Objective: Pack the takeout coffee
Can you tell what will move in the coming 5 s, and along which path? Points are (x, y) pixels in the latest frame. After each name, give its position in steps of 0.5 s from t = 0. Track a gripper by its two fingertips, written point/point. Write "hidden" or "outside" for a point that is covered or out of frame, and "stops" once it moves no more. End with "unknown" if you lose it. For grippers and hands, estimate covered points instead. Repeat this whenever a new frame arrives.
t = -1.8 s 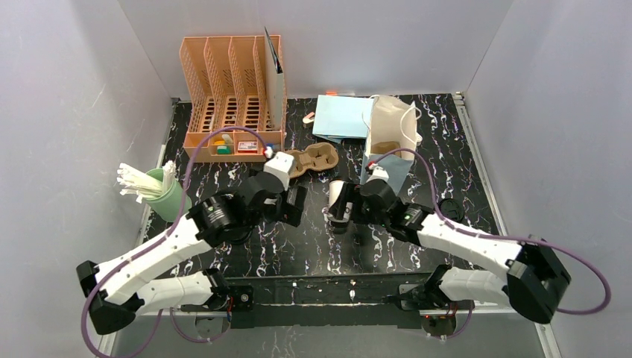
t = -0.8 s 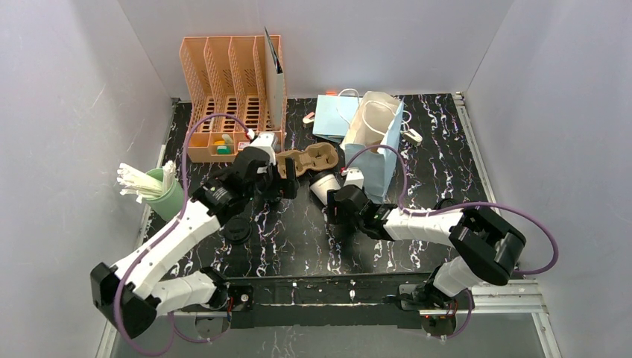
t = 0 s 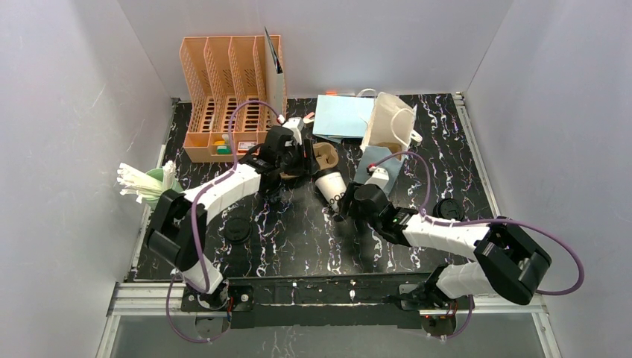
white coffee cup with black lid: (331, 187) (330, 187) (332, 187) (342, 191) (349, 195) (346, 195) (341, 191) stops
left gripper: (310, 173)/(310, 144) (319, 170)/(320, 141) (320, 174)/(322, 145) (329, 182)/(338, 165) (338, 191)/(351, 181) (345, 196)/(359, 186) (343, 187)/(356, 179) (333, 174)/(343, 162) (326, 168)/(332, 154) (329, 174)/(336, 163) (330, 176)/(338, 166)
right gripper: (336, 208)/(348, 190) (336, 206)/(349, 189) (339, 207)/(352, 191) (345, 212)/(359, 198) (348, 216)/(362, 202) (346, 216)/(360, 200) (346, 212)/(362, 194) (348, 206)/(362, 185) (348, 200)/(361, 180) stops

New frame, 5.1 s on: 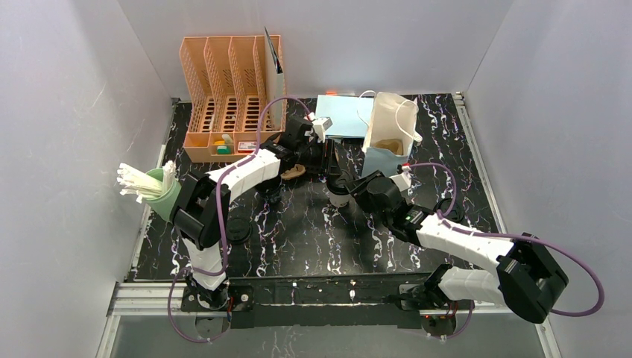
white coffee cup with black lid: (339, 190) (338, 190) (336, 189) (333, 191) (326, 201) (322, 212) stops
left gripper: (330, 176)/(339, 166) (329, 176)/(338, 167) (325, 177)/(334, 168) (320, 180)/(328, 170) (313, 190)/(319, 180) (307, 206)/(309, 194) (305, 210)/(307, 199) (304, 208)/(309, 197) stops
right gripper: (348, 195)/(358, 179) (347, 193)/(358, 179) (345, 192)/(354, 180) (343, 195)/(352, 183) (336, 201)/(347, 190) (331, 208)/(343, 197) (332, 211)/(344, 198) (332, 214)/(344, 199) (329, 216)/(341, 202) stops

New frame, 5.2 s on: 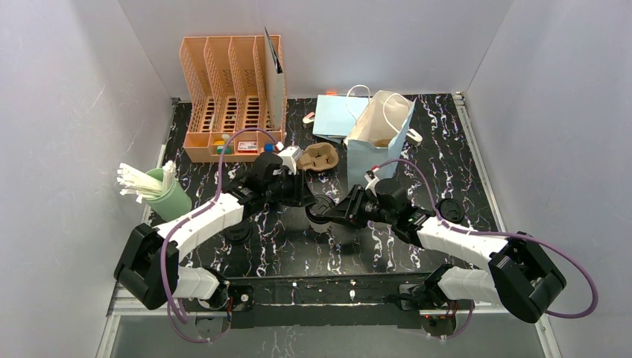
white coffee cup with black lid: (320, 214) (319, 212) (319, 214) (319, 216) (319, 216) (319, 216) (319, 216) (319, 216) (322, 216) (325, 205) (325, 181)
left gripper: (307, 206)/(313, 198) (307, 205)/(314, 197) (306, 197)/(314, 187) (294, 210)/(303, 201) (293, 217)/(300, 206) (294, 216)/(300, 205) (295, 217)/(301, 207) (296, 218)/(302, 208) (293, 217)/(302, 208) (280, 216)/(291, 203) (270, 215)/(281, 199)
right gripper: (324, 218)/(337, 205) (323, 216)/(336, 203) (330, 220)/(341, 201) (324, 229)/(324, 200) (315, 227)/(309, 200) (313, 226)/(305, 201) (313, 226)/(304, 201) (314, 226)/(305, 201) (315, 224)/(308, 199) (325, 206)/(323, 182) (336, 177)/(337, 154)

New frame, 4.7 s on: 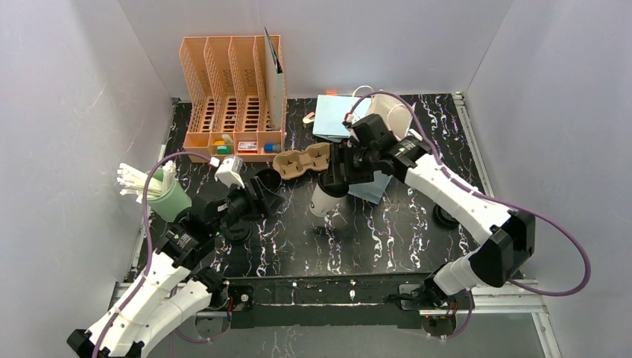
white coffee cup with black lid: (327, 195) (337, 143) (370, 109) (382, 113) (375, 120) (375, 127) (383, 134) (401, 156) (377, 198) (369, 203) (367, 203)
light blue paper bag: (378, 149) (378, 152) (377, 153) (377, 154) (377, 156) (363, 172) (352, 176) (324, 177) (310, 183) (320, 189) (317, 193)
left gripper: (270, 216)/(281, 199) (277, 205)/(289, 190) (312, 168)/(325, 155) (342, 146)/(352, 135) (359, 143)/(364, 135) (347, 158)/(354, 147) (331, 167)/(337, 157) (299, 175)/(305, 163) (285, 183)/(291, 173) (292, 187)/(299, 177) (287, 191)/(293, 182)
right gripper: (333, 191)/(334, 168) (353, 149)/(354, 120) (377, 124)/(381, 91) (381, 128)/(385, 96) (375, 136)/(378, 104) (383, 144)/(386, 108) (392, 152)/(396, 116) (397, 170)/(401, 140) (374, 205)/(372, 181) (367, 205)/(363, 182) (365, 204)/(361, 181)

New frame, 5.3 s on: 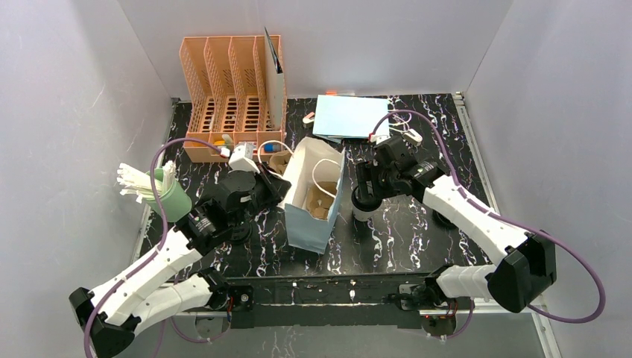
white coffee cup with black lid: (365, 202) (365, 202) (365, 202) (365, 202) (370, 190) (372, 172) (366, 146) (364, 132) (372, 125) (378, 126) (382, 127)
light blue paper bag: (314, 195) (307, 195) (306, 195) (306, 195) (306, 195) (306, 195) (306, 195) (309, 195) (325, 196) (332, 195) (333, 195)
left gripper: (282, 195)/(289, 185) (278, 196)/(285, 185) (277, 196)/(284, 178) (273, 190)/(281, 168) (287, 182)/(293, 163) (298, 176)/(303, 161) (296, 175)/(301, 159) (297, 175)/(302, 159) (303, 174)/(308, 164) (304, 169)/(315, 158) (305, 161)/(323, 148)
right gripper: (364, 203)/(360, 180) (362, 203)/(357, 179) (360, 204)/(353, 181) (361, 204)/(353, 181) (367, 197)/(360, 172) (372, 182)/(367, 155) (374, 159)/(373, 126) (376, 146)/(377, 109) (382, 138)/(383, 102) (386, 140)/(388, 104) (389, 142)/(390, 106)

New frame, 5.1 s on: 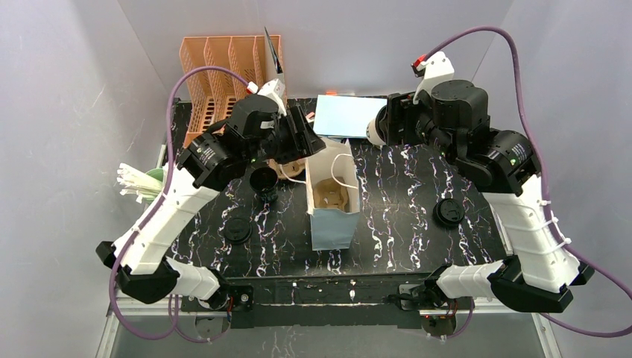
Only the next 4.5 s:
white coffee cup with black lid: (383, 128) (374, 131) (363, 136) (341, 157) (334, 168) (342, 160) (348, 161) (351, 167) (350, 176) (348, 184)
light blue paper bag: (333, 195) (333, 195) (333, 195) (327, 202) (334, 203) (343, 200) (347, 199) stops
left gripper: (305, 158)/(325, 145) (306, 154)/(320, 144) (308, 156)/(316, 147) (301, 158)/(308, 150) (304, 158)/(312, 152) (311, 153)/(321, 146) (315, 149)/(325, 143) stops
right gripper: (390, 142)/(391, 107) (385, 145)/(384, 110) (379, 149)/(376, 113) (362, 161)/(363, 131) (352, 167)/(357, 139) (362, 163)/(368, 134) (367, 166)/(370, 136) (367, 173)/(366, 143) (360, 184)/(355, 154) (350, 197)/(341, 167)

